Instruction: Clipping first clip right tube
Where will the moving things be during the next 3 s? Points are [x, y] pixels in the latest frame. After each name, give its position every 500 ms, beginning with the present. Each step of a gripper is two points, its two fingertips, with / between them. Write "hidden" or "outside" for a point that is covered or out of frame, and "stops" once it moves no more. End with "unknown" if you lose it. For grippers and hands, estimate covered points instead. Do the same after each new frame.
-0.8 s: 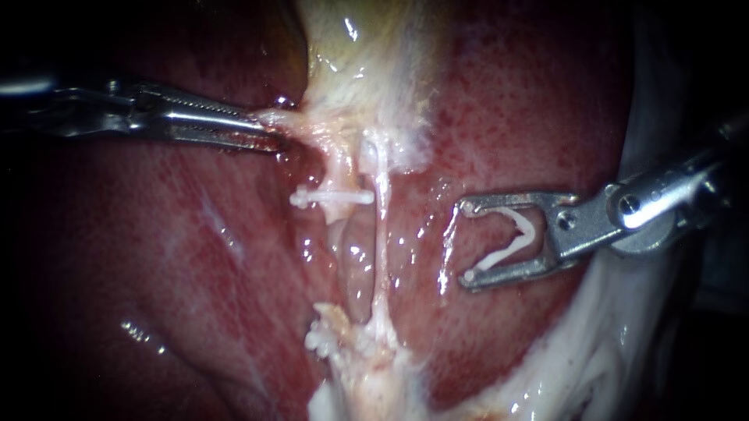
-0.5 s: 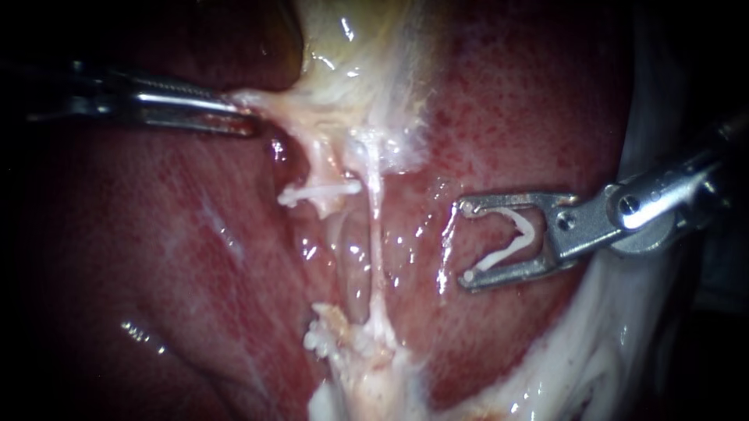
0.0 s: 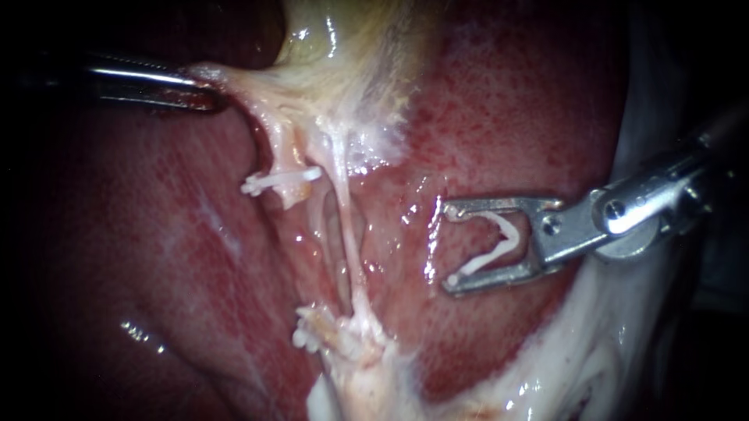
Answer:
white surgical clip: [487, 247] [440, 267] [403, 272] [382, 290] [372, 305] [369, 311] [363, 310]
right gripper: [445, 209]/[445, 287] [401, 234]/[398, 306] [366, 244]/[360, 311] [345, 264]/[339, 329] [331, 284]/[329, 344] [323, 298]/[324, 342] [317, 305]/[319, 327]

